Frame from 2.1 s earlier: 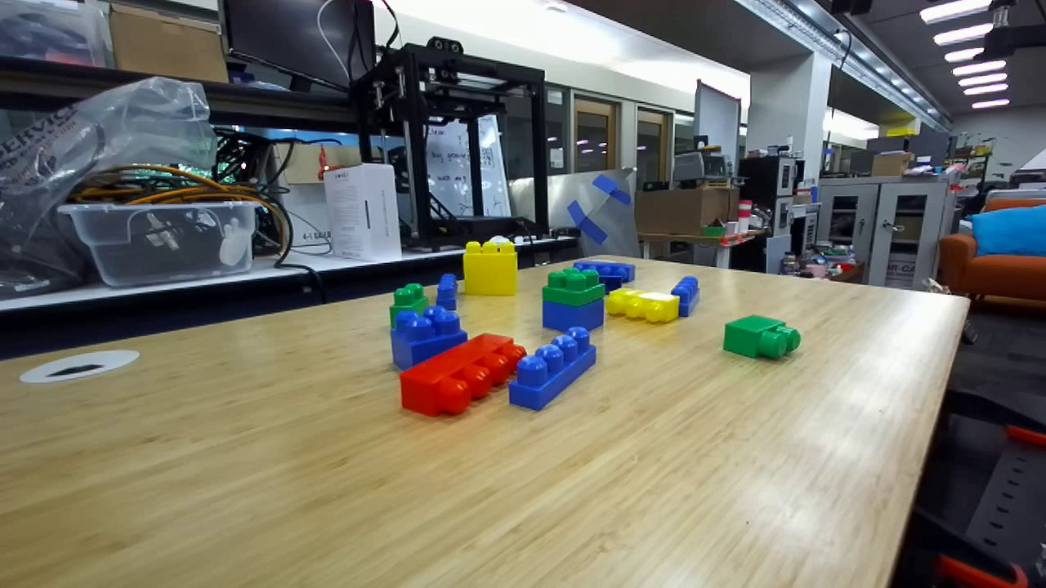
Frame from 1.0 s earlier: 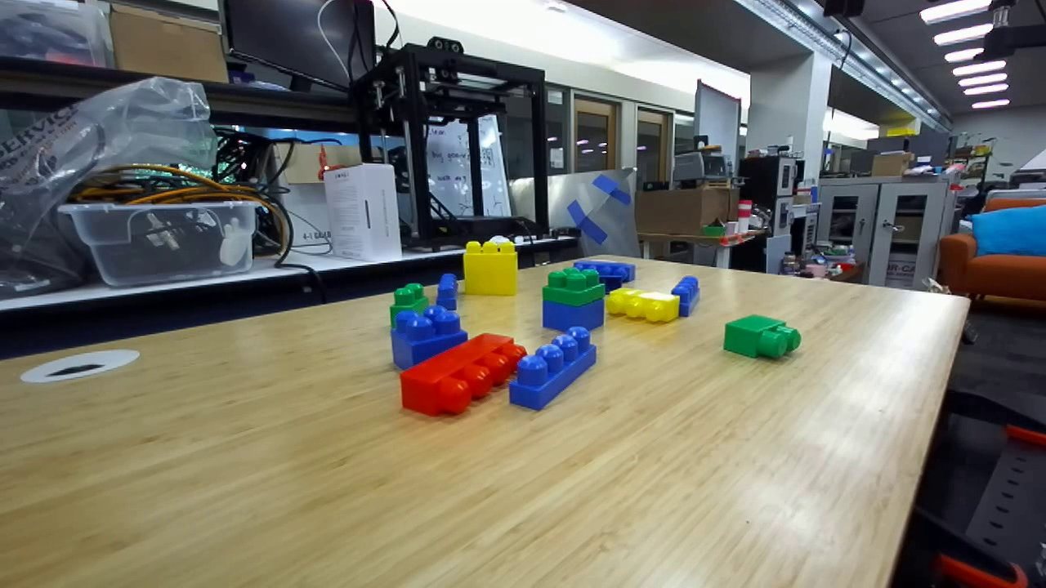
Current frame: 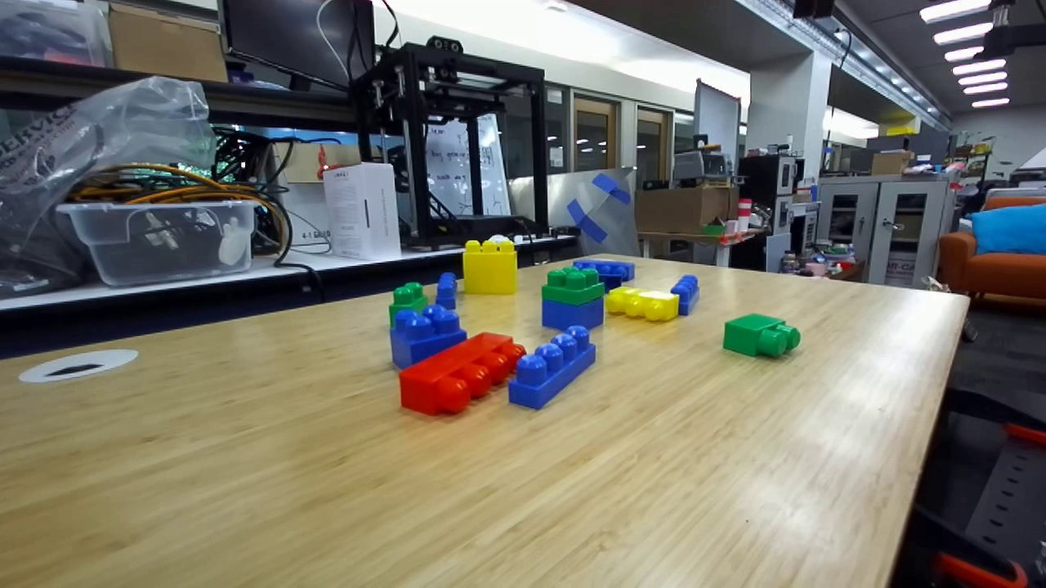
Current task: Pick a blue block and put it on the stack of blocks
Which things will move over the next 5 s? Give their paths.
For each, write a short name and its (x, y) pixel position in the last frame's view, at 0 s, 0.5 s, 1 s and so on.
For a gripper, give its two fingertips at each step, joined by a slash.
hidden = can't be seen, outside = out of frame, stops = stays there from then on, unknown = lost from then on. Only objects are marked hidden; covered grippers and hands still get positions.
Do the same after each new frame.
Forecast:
gripper: (819, 17)/(804, 18) (750, 43)/(729, 47) (698, 69)/(678, 71) (665, 87)/(639, 87) (658, 91)/(632, 91) (656, 91)/(630, 91) (599, 104)/(567, 105) (539, 146)/(498, 147) (483, 188)/(429, 190) (468, 224)/(403, 229) (467, 263)/(397, 270)

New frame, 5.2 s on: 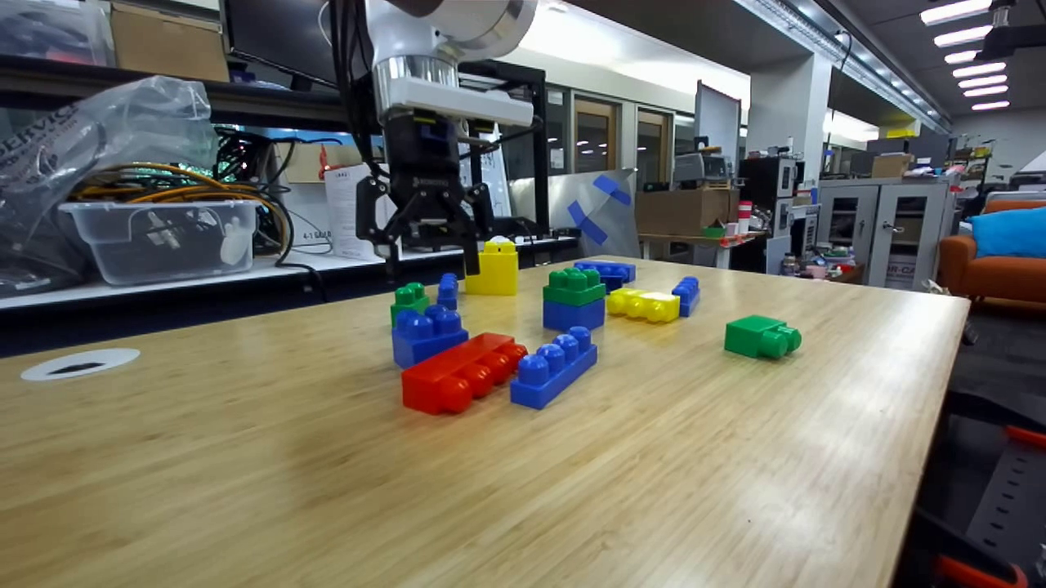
blue square block: (428, 338) (428, 338) (428, 338) (428, 338) (428, 338) (428, 338) (429, 338) (430, 338) (428, 335) (429, 331) (428, 279)
gripper: (468, 275)/(397, 282) (463, 293)/(390, 300) (464, 308)/(390, 317) (459, 312)/(383, 322) (460, 311)/(388, 324) (467, 314)/(398, 328) (468, 316)/(398, 331) (472, 318)/(402, 333) (469, 321)/(399, 337) (461, 340)/(410, 354) (449, 295)/(397, 304)

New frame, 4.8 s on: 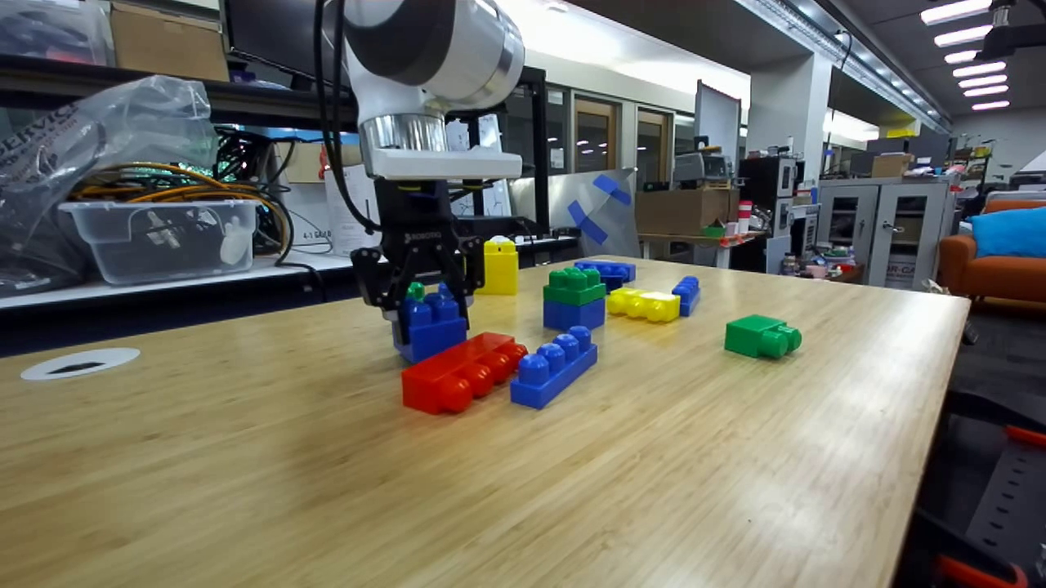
blue square block: (430, 328) (432, 207) (505, 127) (557, 152) (572, 180) (570, 205) (569, 216) (570, 224) (572, 235) (571, 244) (573, 247)
gripper: (458, 331)/(407, 344) (458, 212)/(409, 216) (530, 136)/(495, 134) (580, 157)/(554, 158) (594, 185)/(571, 188) (591, 213)/(568, 217) (590, 222)/(567, 226) (590, 223)/(566, 226) (594, 239)/(570, 243) (592, 251)/(568, 255) (594, 251)/(570, 256)

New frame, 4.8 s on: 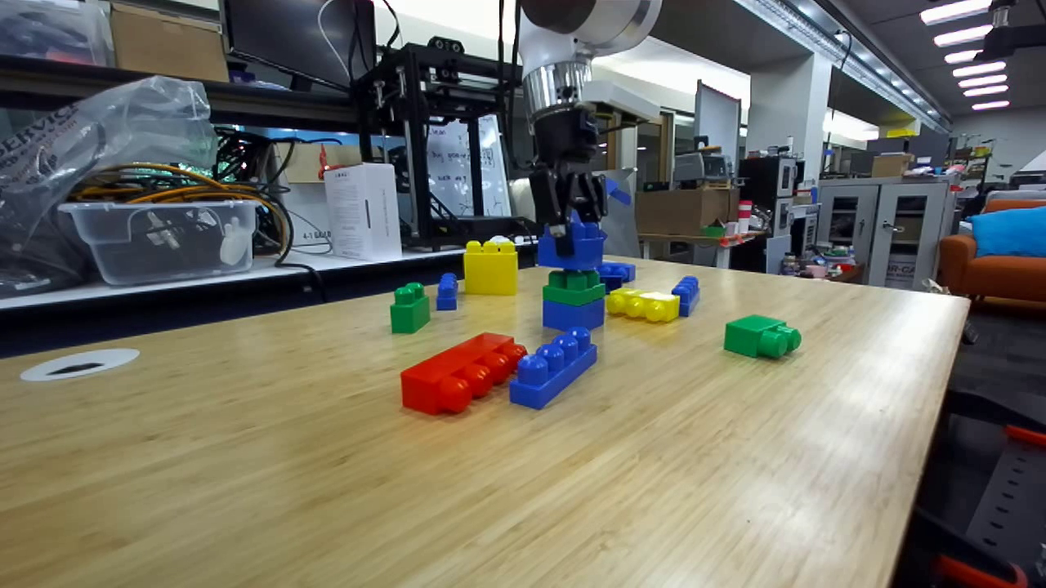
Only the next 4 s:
blue square block: (570, 245) (577, 249) (576, 256) (577, 264) (572, 266) (566, 266) stops
gripper: (592, 251)/(568, 255) (599, 253)/(575, 258) (598, 258)/(574, 263) (598, 270)/(575, 276) (596, 270)/(575, 278) (585, 269)/(563, 278) (575, 254)/(551, 270) (558, 184)/(536, 197) (568, 128)/(544, 132)

